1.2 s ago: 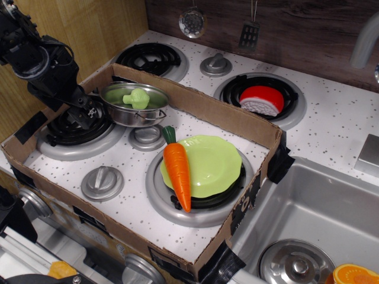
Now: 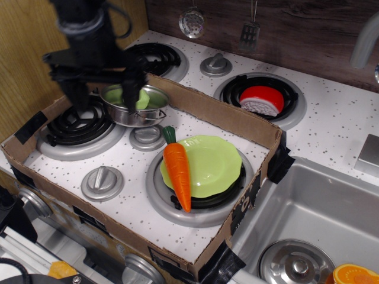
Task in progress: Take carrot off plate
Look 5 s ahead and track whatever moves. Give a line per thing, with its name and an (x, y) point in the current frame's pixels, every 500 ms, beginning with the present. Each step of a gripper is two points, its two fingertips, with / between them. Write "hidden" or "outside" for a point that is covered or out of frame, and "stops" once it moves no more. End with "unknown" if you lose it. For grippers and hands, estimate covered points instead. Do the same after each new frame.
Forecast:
orange toy carrot: (177, 167) (177, 167) (177, 167) (174, 169) (169, 166) (155, 157) (107, 150) (77, 157) (63, 177) stops
black robot gripper: (81, 111)/(131, 111) (129, 124)/(181, 124) (142, 148)/(191, 147) (146, 161)/(187, 159) (148, 160)/(181, 157) (133, 152)/(164, 149) (81, 151)/(111, 143) (48, 159)/(78, 147) (33, 176)/(67, 166) (35, 161)/(80, 152) (52, 132)/(102, 125)

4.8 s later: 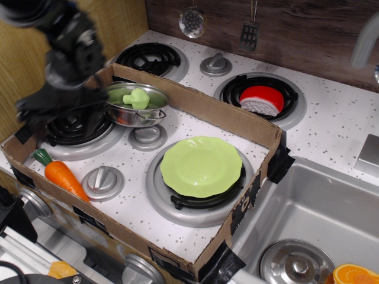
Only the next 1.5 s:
black robot gripper: (39, 142)/(91, 133) (69, 121)/(116, 118) (88, 119)/(136, 118) (103, 118)/(152, 119)

